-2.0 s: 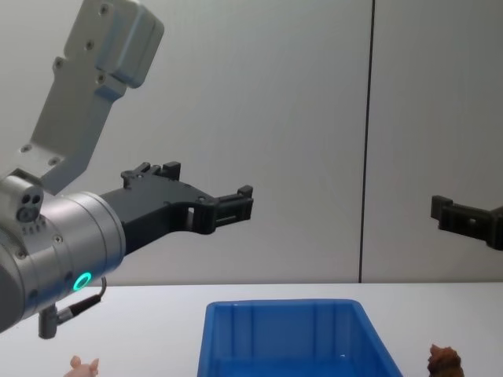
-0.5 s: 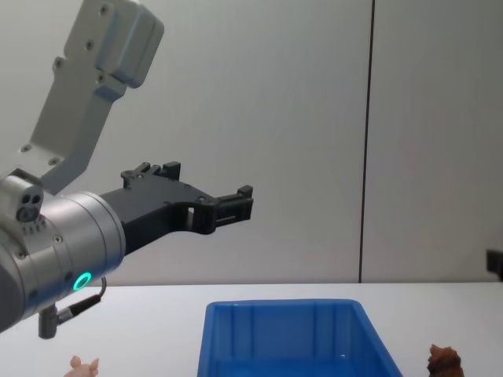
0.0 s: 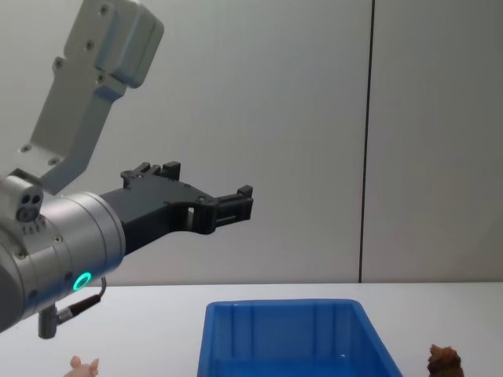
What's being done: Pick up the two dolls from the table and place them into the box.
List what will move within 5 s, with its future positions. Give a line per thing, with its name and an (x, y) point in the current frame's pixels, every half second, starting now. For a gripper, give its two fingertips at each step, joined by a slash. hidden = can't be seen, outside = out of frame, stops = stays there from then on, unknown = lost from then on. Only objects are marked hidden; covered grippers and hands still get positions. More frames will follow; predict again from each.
blue rounded toy: hidden hidden hidden hidden hidden hidden (468, 254) (381, 231) (332, 257) hidden hidden
robot's right gripper: outside outside outside outside outside outside (446, 249)/(459, 244) (359, 229)/(369, 225) (306, 265)/(326, 255) (288, 272)/(330, 249) (311, 264)/(358, 241)

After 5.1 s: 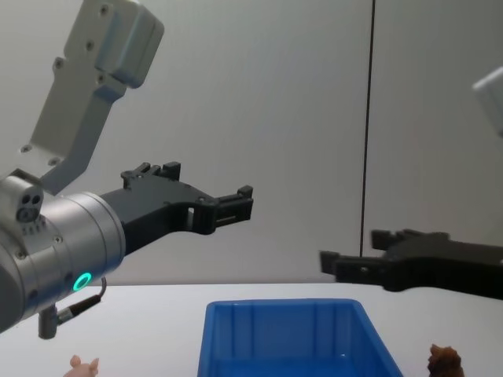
brown toy lion: (446, 366) (446, 366) (446, 366) (446, 366) (446, 366) (445, 360) (426, 314) (393, 284) (361, 315) (329, 346) (320, 362)
robot's right gripper: (323, 266)/(371, 243) (387, 288)/(437, 269) (421, 330)/(472, 312) (425, 366)/(474, 347) outside/(458, 364) (430, 371)/(450, 364) (416, 306)/(436, 299) (356, 217)/(376, 212) (309, 224)/(329, 220) (289, 265)/(322, 257) (290, 256)/(339, 243)

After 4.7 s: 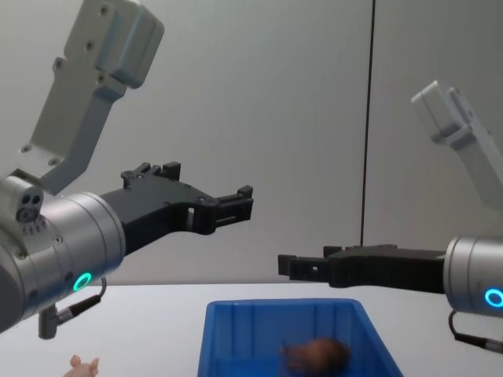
brown toy lion: (316, 359) (322, 363) (327, 367) stops
pink toy pig: (82, 370) (82, 370) (82, 370) (82, 370) (82, 370) (82, 370) (82, 370) (82, 370) (82, 370) (83, 370) (97, 352)
robot's left gripper: (175, 169)/(242, 192) (175, 169)/(242, 192) (175, 169)/(242, 192) (173, 171)/(240, 195) (133, 205)/(202, 231) (78, 262)/(152, 285) (49, 311)/(126, 330) (35, 349)/(109, 364) (31, 375)/outside outside outside
robot's right gripper: (283, 269)/(324, 259) (312, 245)/(361, 232) (387, 237)/(435, 225) (418, 236)/(465, 223) (428, 236)/(475, 223) stops

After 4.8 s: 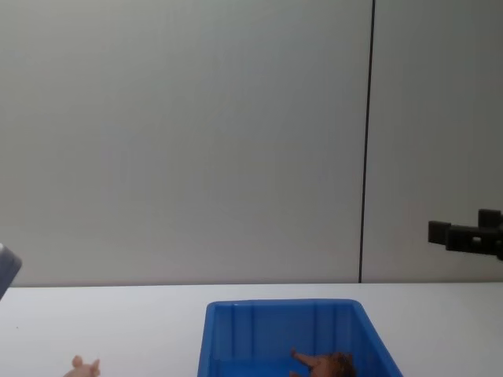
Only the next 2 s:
pink toy pig: (83, 370) (117, 325) (150, 281) (183, 236) (246, 261)
robot's left gripper: outside (52, 368)/(78, 375) (87, 272)/(112, 281) (169, 241)/(193, 250) (232, 254)/(256, 264)

